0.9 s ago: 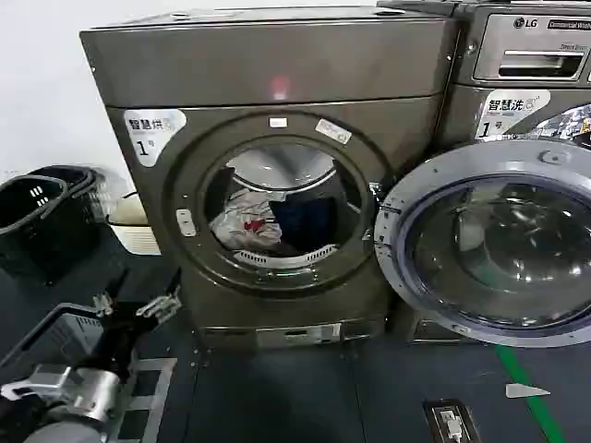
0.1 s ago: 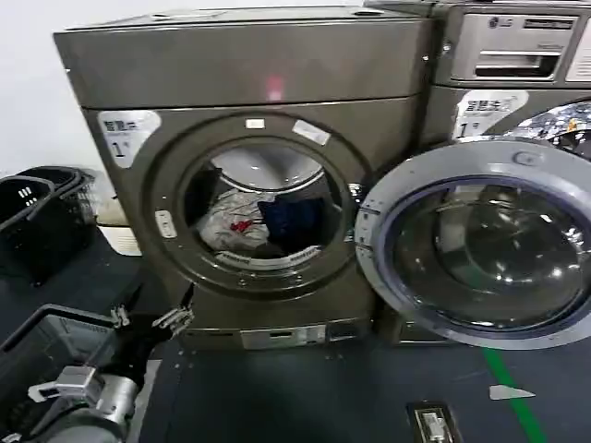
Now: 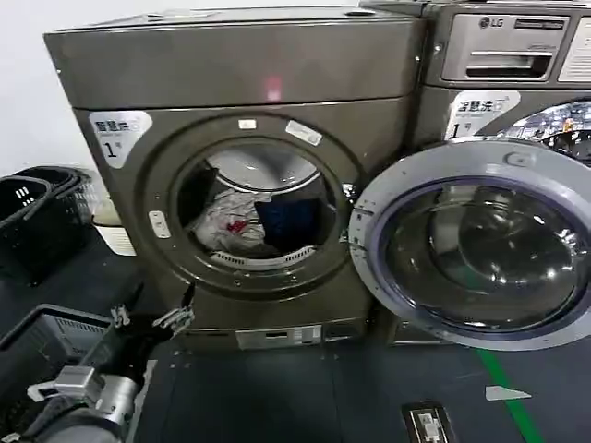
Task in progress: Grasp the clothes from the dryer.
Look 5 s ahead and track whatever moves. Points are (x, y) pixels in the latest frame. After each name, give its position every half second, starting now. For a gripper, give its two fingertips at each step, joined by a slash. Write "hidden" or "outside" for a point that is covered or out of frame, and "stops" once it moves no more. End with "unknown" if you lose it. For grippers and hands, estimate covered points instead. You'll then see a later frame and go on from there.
white garment with red print: (232, 221) (217, 221) (210, 222) (206, 228) (203, 238) (199, 251) (195, 264) (191, 278) (187, 295) stops
robot's left gripper: (151, 274)/(191, 274) (151, 273)/(191, 273) (154, 267)/(194, 268) (155, 265)/(196, 266) (155, 262)/(195, 263) (154, 260)/(195, 261) (161, 265)/(199, 266) (163, 266)/(202, 268) (161, 265)/(199, 265) (175, 247)/(210, 247) (198, 212)/(228, 211)

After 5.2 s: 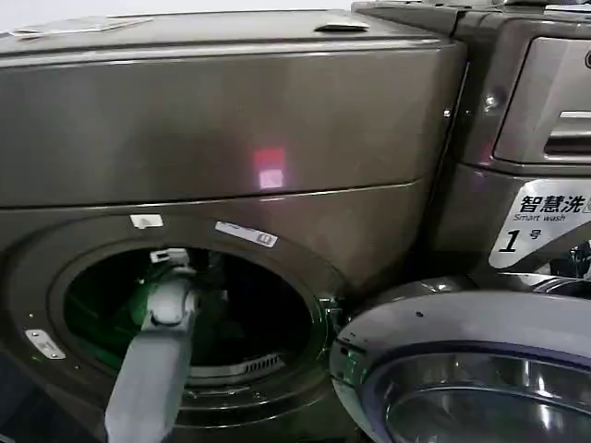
white garment with red print: (187, 295) (187, 295) (187, 296) (187, 298) (187, 299) (188, 302) (194, 302) (204, 297) (213, 291) (219, 282) (220, 281)
robot's left gripper: (200, 202)/(229, 203) (228, 208)/(251, 220) (245, 235)/(253, 257) (226, 252)/(223, 276) (213, 266)/(207, 290) (213, 291)/(213, 293) (213, 297)/(213, 297) (234, 281)/(234, 281) (257, 231)/(257, 231) (235, 200)/(235, 200) (209, 202)/(209, 202)

